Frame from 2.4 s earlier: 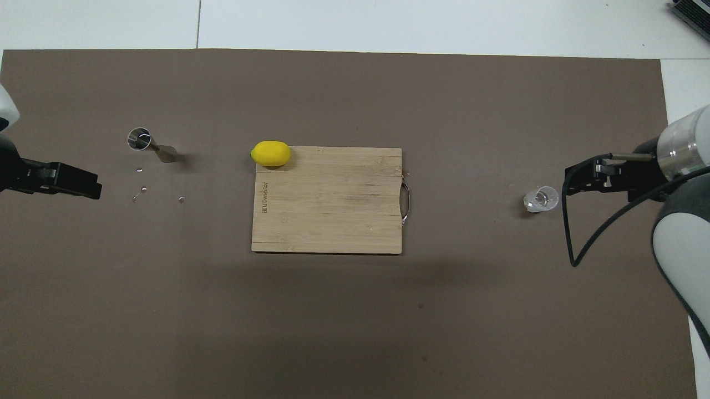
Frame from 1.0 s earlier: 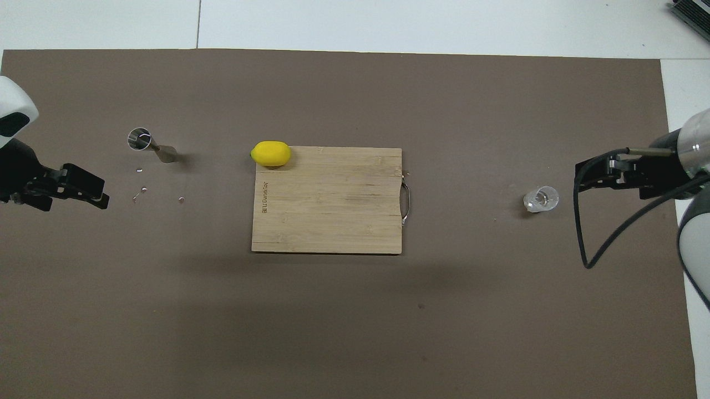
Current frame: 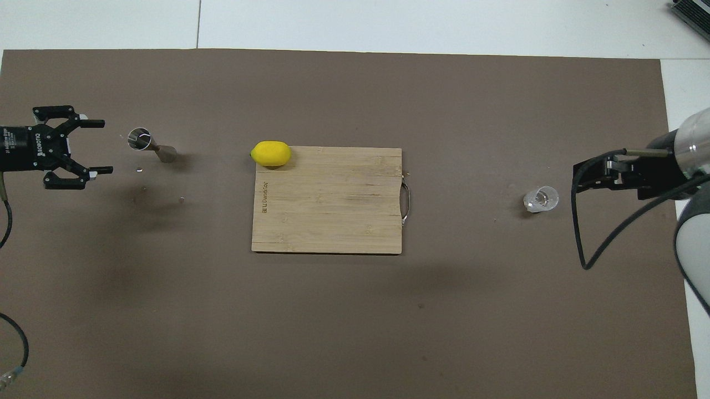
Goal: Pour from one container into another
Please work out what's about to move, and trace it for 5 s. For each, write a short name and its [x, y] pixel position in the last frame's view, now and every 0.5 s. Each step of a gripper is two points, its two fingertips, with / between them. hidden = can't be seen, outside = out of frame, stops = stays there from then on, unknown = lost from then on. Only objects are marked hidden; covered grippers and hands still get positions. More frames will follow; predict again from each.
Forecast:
metal jigger: [152, 145] [152, 145] [152, 145] [152, 145] [152, 145] [152, 145] [152, 145] [153, 144] [167, 132] [231, 127] [327, 136]
robot's left gripper: [100, 123]/[109, 165] [103, 123]/[120, 157] [115, 123]/[133, 157] [123, 122]/[142, 154] [128, 124]/[145, 152] [129, 124]/[146, 152] [130, 124]/[147, 150] [136, 127]/[147, 144] [150, 117]/[159, 136] [217, 103]/[223, 126] [328, 118]/[335, 141]

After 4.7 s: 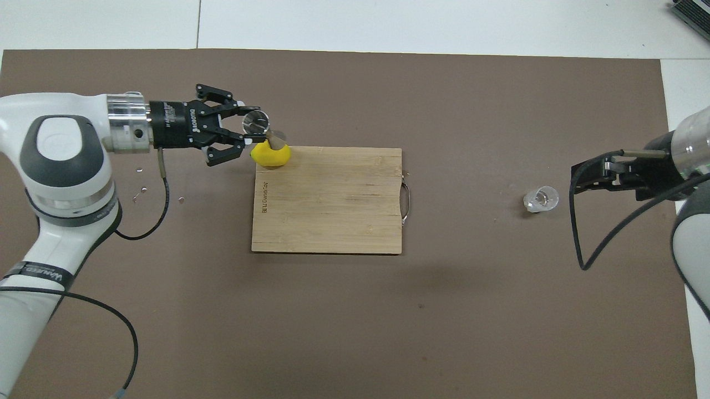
metal jigger: [264, 129] [350, 143] [375, 163] [371, 166] stops
robot's left gripper: [259, 111]/[264, 134] [352, 125]/[360, 148] [375, 151]/[384, 172] [367, 150]/[376, 170] [370, 153]/[379, 174] [362, 142]/[380, 181] [342, 136]/[355, 180] [263, 108]/[268, 156] [192, 78]/[185, 128] [166, 115]/[126, 142] [128, 156]/[77, 159]
robot's right gripper: [637, 193]/[576, 186] [638, 193]/[577, 186] [648, 193]/[587, 185] [647, 191]/[586, 183] [648, 190]/[589, 171] [645, 188]/[600, 153] [623, 193]/[597, 151] [593, 200]/[578, 160] [583, 213]/[571, 175] [560, 216]/[551, 180] [549, 218]/[539, 181]

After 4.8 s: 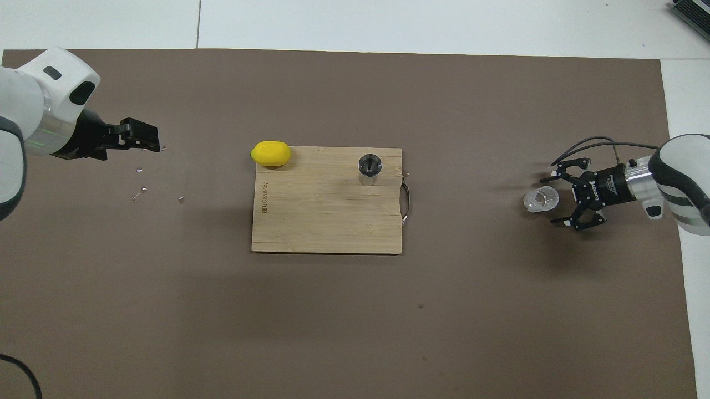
small clear glass: [540, 199] [540, 199] [540, 199] [541, 196] [525, 180] [489, 158] [441, 143] [405, 144] [392, 148] [389, 149] [385, 153]
robot's left gripper: [153, 144]/[104, 153] [98, 178]/[44, 181] [94, 190]/[34, 189] [94, 196]/[34, 197] [84, 189]/[23, 193] [81, 193]/[18, 197] [83, 196]/[21, 199] [85, 197]/[23, 199] [90, 197]/[29, 199] stops
robot's right gripper: [552, 219]/[542, 182] [547, 220]/[537, 183] [543, 218]/[535, 182] [535, 208]/[531, 188] [526, 191]/[524, 170] [474, 165]/[474, 143] [429, 160]/[428, 138] [406, 158]/[405, 136] [396, 162]/[393, 139] stops

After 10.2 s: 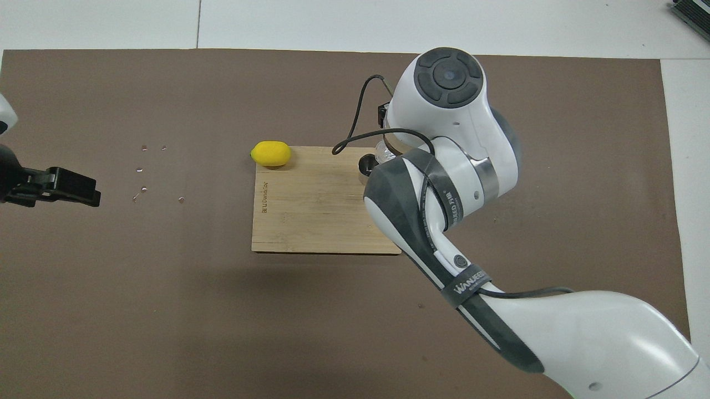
small clear glass: [387, 151] [431, 137] [472, 151] [502, 169] [520, 183] [524, 191] stops
robot's right gripper: [401, 161]/[391, 139] [430, 151]/[426, 129] [470, 164]/[467, 144] [498, 180]/[495, 160] [516, 192]/[512, 172] [521, 205]/[516, 177] [538, 211]/[530, 172] [568, 210]/[548, 171] [550, 207]/[510, 189] [552, 188]/[505, 179] [605, 170]/[547, 160]

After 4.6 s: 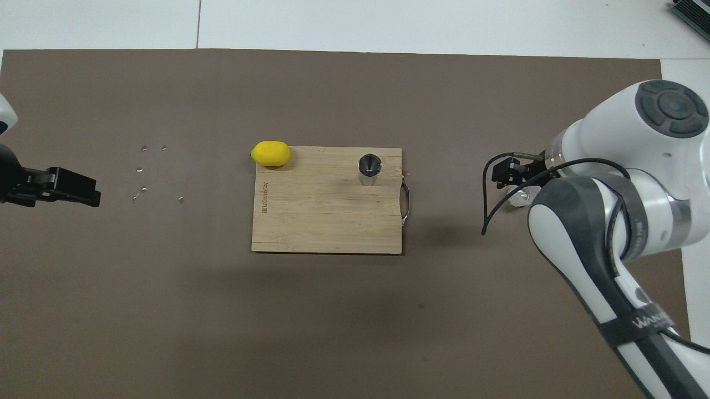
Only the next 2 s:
robot's right gripper: [562, 182]/[513, 174] [614, 171]/[554, 162] [621, 193]/[560, 184] [622, 200]/[561, 193] [624, 196]/[563, 194]

